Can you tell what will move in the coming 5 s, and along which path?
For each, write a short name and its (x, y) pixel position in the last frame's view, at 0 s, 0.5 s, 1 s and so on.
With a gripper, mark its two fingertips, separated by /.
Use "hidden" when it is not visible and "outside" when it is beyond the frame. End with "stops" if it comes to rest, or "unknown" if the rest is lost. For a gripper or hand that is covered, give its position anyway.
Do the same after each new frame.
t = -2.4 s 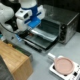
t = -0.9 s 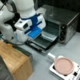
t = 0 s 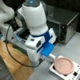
gripper: (42, 61)/(50, 52) (50, 72)/(56, 60) (50, 74)/(57, 63) (49, 79)/(58, 68) outside/(59, 75) outside/(59, 77) outside outside outside outside outside

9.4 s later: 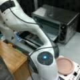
gripper: outside outside outside outside outside outside outside outside/(67, 76) (66, 72)/(69, 68) (68, 65)/(70, 62) (67, 65)/(69, 62)

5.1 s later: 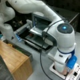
gripper: (66, 65)/(68, 62) (66, 65)/(68, 62) (65, 68)/(70, 60) (64, 68)/(70, 59) (63, 70)/(69, 61) (58, 79)/(64, 68) outside/(60, 78) outside outside outside outside

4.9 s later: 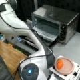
mint green bowl: hidden hidden hidden hidden hidden hidden hidden (61, 78) (65, 75) (68, 69) (69, 63)
gripper: outside outside outside outside outside outside outside outside outside (61, 77)/(62, 76) (64, 69)/(65, 68)

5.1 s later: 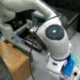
mint green bowl: (70, 62) (65, 57) (60, 54) (56, 51) (51, 48) (45, 42) (42, 38) (41, 35) (41, 33) (41, 30) (42, 29)
gripper: (64, 68)/(64, 67) (59, 63)/(59, 62) (55, 57)/(56, 57) (51, 55)/(51, 55) (45, 51)/(45, 50) (38, 45)/(38, 45) (34, 40)/(35, 39) (35, 36)/(35, 36) (35, 32)/(36, 32) (36, 31)/(36, 31) (37, 30)/(37, 30)

